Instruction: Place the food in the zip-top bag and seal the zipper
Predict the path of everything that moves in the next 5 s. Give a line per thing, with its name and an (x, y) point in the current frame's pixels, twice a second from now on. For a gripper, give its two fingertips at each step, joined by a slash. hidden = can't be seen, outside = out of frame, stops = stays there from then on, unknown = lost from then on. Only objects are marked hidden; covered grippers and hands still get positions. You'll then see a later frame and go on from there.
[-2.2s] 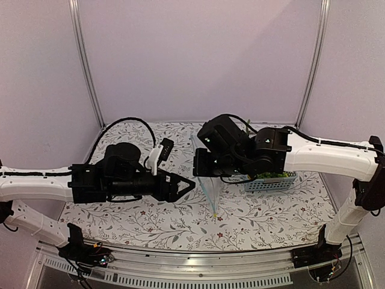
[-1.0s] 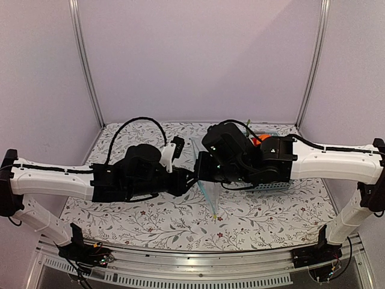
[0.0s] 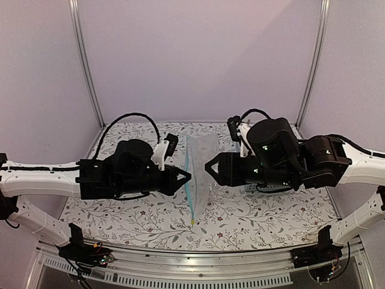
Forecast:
clear zip-top bag: (202, 171) (208, 173) (208, 175) (200, 179) (192, 184) (185, 189) (182, 188) (179, 187) stops
robot's left gripper: (190, 176)/(190, 176) (190, 181)/(190, 181) (190, 181)/(190, 181) (180, 173)/(180, 173) (162, 164)/(163, 164) (166, 176)/(166, 176) (172, 171)/(172, 171) (168, 173)/(168, 173) stops
robot's right gripper: (205, 167)/(221, 166) (192, 191)/(207, 186) (193, 186)/(204, 183) (204, 179)/(204, 179) (215, 180)/(215, 180) (213, 189)/(216, 189) (224, 179)/(245, 178) (265, 156)/(290, 158) (265, 161)/(287, 162) (261, 161)/(280, 161) (261, 161)/(278, 161)

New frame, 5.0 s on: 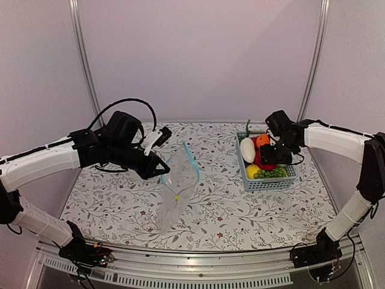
red apple: (268, 160) (274, 148) (254, 143) (231, 152) (212, 162) (192, 171) (161, 199) stops
robot's right gripper: (261, 161)/(278, 161) (269, 147)/(285, 148) (249, 146)/(264, 145) (196, 168)/(211, 162) (180, 182)/(197, 174) (182, 180)/(202, 172) (183, 180)/(204, 171) (199, 164)/(224, 154) (248, 151)/(272, 147) (250, 149)/(270, 148) (245, 157)/(262, 156)

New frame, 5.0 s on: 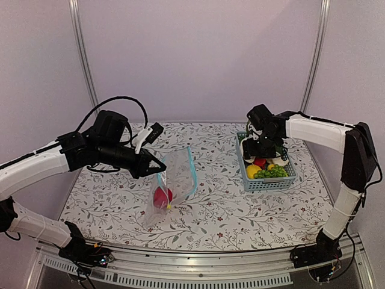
clear zip-top bag: (172, 185) (172, 185) (172, 185) (172, 185) (172, 187) (172, 189) (172, 193) (173, 197) (173, 201) (175, 198) (174, 201)
white radish with green leaves: (248, 147) (248, 147) (248, 144) (247, 140) (240, 162) (233, 184) (220, 187) (205, 183) (190, 179) (183, 175) (182, 196)
robot's left gripper: (164, 168)/(165, 168) (164, 168)/(165, 168) (164, 167)/(164, 168) (164, 167)/(164, 168) (164, 169)/(164, 169) (168, 174)/(168, 174) (171, 178)/(171, 178) (175, 185)/(175, 185) (175, 186)/(175, 186) (176, 186)/(176, 186) (173, 182)/(173, 182)
robot's right gripper: (245, 156)/(262, 156) (243, 155)/(257, 155) (244, 154)/(255, 154) (248, 139)/(259, 140) (260, 157)/(268, 156) (249, 202)/(255, 197) (224, 216)/(232, 212) (198, 210)/(210, 209) (187, 187)/(200, 188) (181, 184)/(195, 184) (177, 186)/(196, 185)

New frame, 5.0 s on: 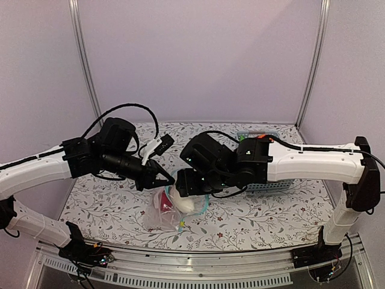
clear zip-top bag: (174, 202) (172, 200) (170, 194) (169, 193) (168, 192) (168, 192) (168, 192) (168, 192) (168, 193) (168, 188) (165, 186)
red apple: (164, 201) (160, 205) (156, 202) (155, 201) (155, 200) (155, 200) (155, 200) (154, 200) (153, 200) (158, 198) (154, 195)
white radish with green leaves: (182, 197) (180, 198) (175, 194) (174, 193) (174, 193) (174, 193) (174, 193) (174, 193) (173, 194) (174, 190) (171, 188)
bunch of green grapes: hidden hidden hidden hidden (271, 173) (271, 173) (271, 173) (271, 173) (270, 173) (269, 171) (266, 163)
robot's left gripper: (173, 182)/(173, 182) (171, 178)/(171, 178) (166, 173)/(166, 173) (163, 170)/(163, 170) (163, 170)/(163, 170) (163, 170)/(163, 170) (162, 169)/(162, 169) (162, 168)/(162, 169) (164, 171)/(164, 171) (159, 166)/(159, 166) (157, 164)/(157, 164)
robot's right gripper: (177, 186)/(197, 185) (175, 186)/(197, 183) (205, 175)/(228, 170) (241, 168)/(269, 163) (264, 169)/(284, 167) (258, 175)/(269, 173) (257, 173)/(263, 172) (261, 171)/(265, 170) (258, 171)/(260, 171) (258, 162)/(258, 162) (271, 145)/(271, 145)

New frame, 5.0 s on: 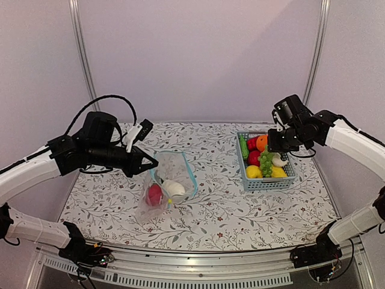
clear zip-top bag: (165, 186) (165, 193) (167, 193) (170, 192) (170, 192) (170, 193) (166, 194) (164, 192) (167, 190) stops
red apple: (154, 195) (149, 194) (153, 196) (159, 199) (159, 200) (159, 200) (156, 194) (158, 184) (162, 181) stops
white radish with green leaves: (171, 188) (170, 193) (173, 195) (177, 195) (178, 195) (178, 196) (177, 195) (177, 190) (179, 187) stops
bunch of green grapes: (266, 163) (268, 145) (256, 152) (216, 172) (187, 181) (183, 179) (178, 191) (172, 197) (172, 197) stops
robot's left gripper: (157, 164)/(157, 164) (164, 171)/(164, 172) (166, 171)/(167, 171) (166, 169)/(166, 169) stops
robot's right gripper: (272, 145)/(272, 145) (274, 125)/(274, 125) (260, 125)/(260, 125) (208, 155)/(208, 155) (185, 159)/(185, 159) (174, 155)/(174, 155) (179, 186)/(179, 186) (165, 197)/(172, 194) (185, 184)/(199, 179) (181, 199)/(194, 195) (182, 197)/(182, 197)

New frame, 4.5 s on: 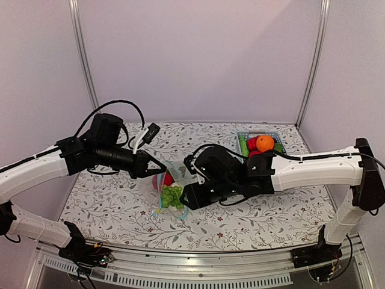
clear zip-top bag: (167, 190) (166, 189) (169, 181) (185, 182) (188, 179) (189, 179) (189, 184) (187, 195) (189, 197) (190, 192) (187, 189)
red apple: (162, 181) (162, 179) (176, 183) (200, 190) (202, 190) (206, 190) (201, 200) (189, 222) (195, 221) (194, 218) (191, 216)
white radish with green leaves: (180, 187) (179, 187) (180, 188) (197, 187) (198, 186) (201, 187) (199, 194) (195, 210) (198, 208) (196, 205) (192, 203)
bunch of green grapes: (172, 197) (169, 196) (160, 192) (178, 203) (179, 202) (180, 202) (176, 206) (167, 219) (174, 224) (172, 219) (168, 217)
robot's left gripper: (165, 169)/(165, 169) (164, 168)/(164, 168) (161, 167)/(162, 167) (150, 170)/(168, 183) (151, 202)/(168, 213) (156, 207)/(161, 210) (158, 201)/(158, 201) (155, 195)/(156, 195) (150, 191)/(151, 192) (151, 177)/(151, 177) (145, 174)/(146, 175)
robot's right gripper: (181, 201)/(193, 197) (182, 196)/(182, 196) (184, 174)/(184, 174) (191, 164)/(191, 164) (193, 161)/(193, 161) (195, 162)/(195, 162) (199, 159)/(199, 159) (208, 168)/(208, 168) (211, 168)/(228, 168) (249, 153)/(272, 154) (267, 150)/(289, 152)

